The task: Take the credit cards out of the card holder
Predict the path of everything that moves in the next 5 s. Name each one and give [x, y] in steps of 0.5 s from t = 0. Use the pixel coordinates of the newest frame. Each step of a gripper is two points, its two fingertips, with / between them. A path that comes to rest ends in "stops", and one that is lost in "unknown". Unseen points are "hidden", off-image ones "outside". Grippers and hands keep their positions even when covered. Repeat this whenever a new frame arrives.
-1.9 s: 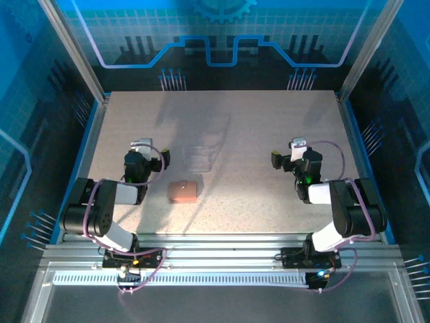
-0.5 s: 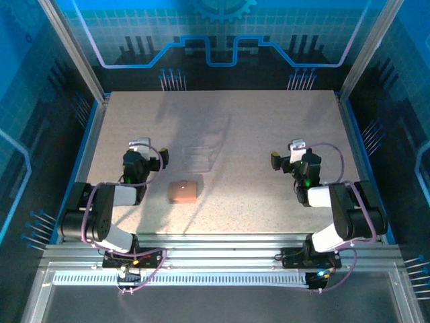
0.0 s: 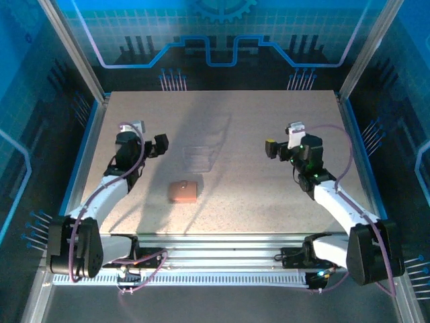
pink leather card holder: [183, 192] [183, 192] [185, 192] [191, 193] [201, 194] [209, 200] [217, 206] [219, 206] [218, 206] [214, 207] [214, 207]
robot's left gripper: [140, 140]/[163, 137] [159, 166]/[175, 157] [163, 189]/[178, 177] [175, 189]/[187, 184] [191, 191]/[204, 190] [201, 191]/[214, 190] [210, 191]/[224, 192] [196, 196]/[210, 193] [196, 211]/[208, 206] [200, 209]/[210, 203] [205, 191]/[209, 188]
robot's right gripper: [270, 140]/[293, 135] [230, 166]/[248, 160] [210, 187]/[223, 184] [209, 187]/[222, 184] [213, 197]/[224, 195] [206, 220]/[215, 216] [233, 202]/[243, 201] [231, 200]/[238, 200] [224, 207]/[230, 207] [220, 213]/[225, 213] [226, 203]/[232, 199]

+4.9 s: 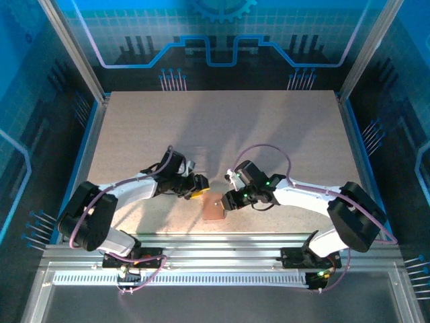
robot's left gripper: [202, 193]/[209, 188] [207, 195]/[208, 194] [207, 196]/[207, 196] stops
robot's right gripper: [224, 204]/[230, 202] [225, 204]/[228, 196] [219, 203]/[219, 195] [219, 207]/[218, 199] [219, 209]/[218, 200] [219, 210]/[218, 201] [219, 209]/[218, 202] [218, 208]/[218, 203] [218, 207]/[218, 203] [217, 208]/[216, 205] [213, 201]/[218, 190]

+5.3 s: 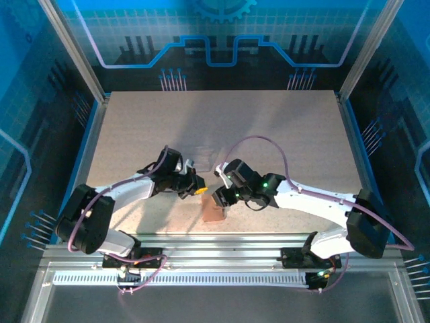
pink leather card holder: [214, 207] [214, 207] [214, 207] [214, 207] [214, 207] [214, 207] [214, 207] [211, 207] [207, 206] stops
robot's left gripper: [207, 189]/[207, 189] [204, 191]/[204, 191] [203, 192]/[203, 192] [203, 191]/[203, 191] [203, 191]/[203, 191] [205, 185]/[205, 185] [205, 183]/[205, 183] [200, 192]/[205, 189] [198, 197]/[207, 192] stops
robot's right gripper: [216, 196]/[225, 190] [214, 201]/[229, 196] [210, 206]/[227, 200] [214, 206]/[228, 202] [219, 204]/[229, 201] [220, 203]/[228, 201] [218, 204]/[222, 203] [221, 205]/[221, 205] [216, 203]/[216, 203] [210, 197]/[210, 197] [210, 194]/[210, 194]

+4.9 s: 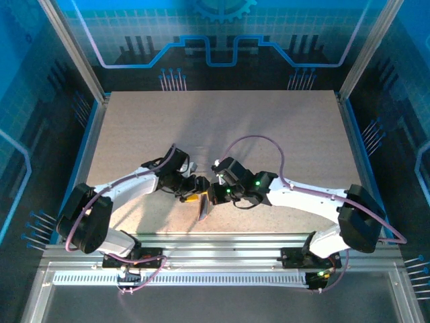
pink leather card holder: [204, 205] [200, 206] [204, 206] [210, 205] [214, 203] [217, 202] stops
robot's left gripper: [198, 198]/[209, 192] [197, 200]/[209, 194] [190, 202]/[201, 195] [191, 203]/[201, 195] [193, 198]/[202, 191] [213, 195]/[218, 192] [233, 201]/[235, 199] [233, 202]/[235, 201] [232, 202]/[234, 201] [229, 193]/[231, 192] [204, 198]/[205, 197]
robot's right gripper: [210, 195]/[210, 195] [209, 194]/[209, 194] [207, 192]/[207, 192] [212, 188]/[212, 188] [232, 190]/[232, 190] [246, 195]/[246, 195] [249, 199]/[255, 199] [243, 192]/[249, 192] [234, 195]/[235, 195] [236, 202]/[237, 202] [233, 204]/[233, 205]

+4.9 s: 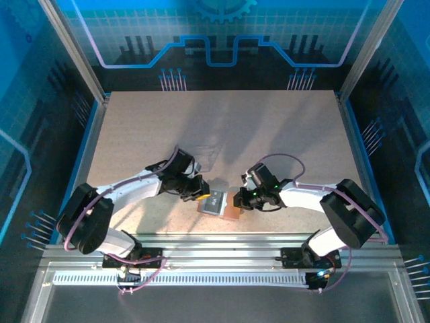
robot's left gripper: [208, 196]/[210, 195] [200, 202]/[200, 202] [201, 205]/[201, 205] [201, 205]/[201, 205] [203, 190]/[203, 190] [212, 197]/[212, 197] [213, 196]/[213, 196] [210, 198]/[210, 198] stops
robot's right gripper: [234, 205]/[234, 205] [231, 204]/[231, 204] [230, 204]/[230, 204] [229, 195]/[229, 195] [224, 198]/[224, 198] [223, 197]/[223, 197] [223, 207]/[223, 207] [225, 205]/[225, 205] [223, 201]/[225, 201] [217, 200]/[222, 200] [219, 200]/[222, 201]

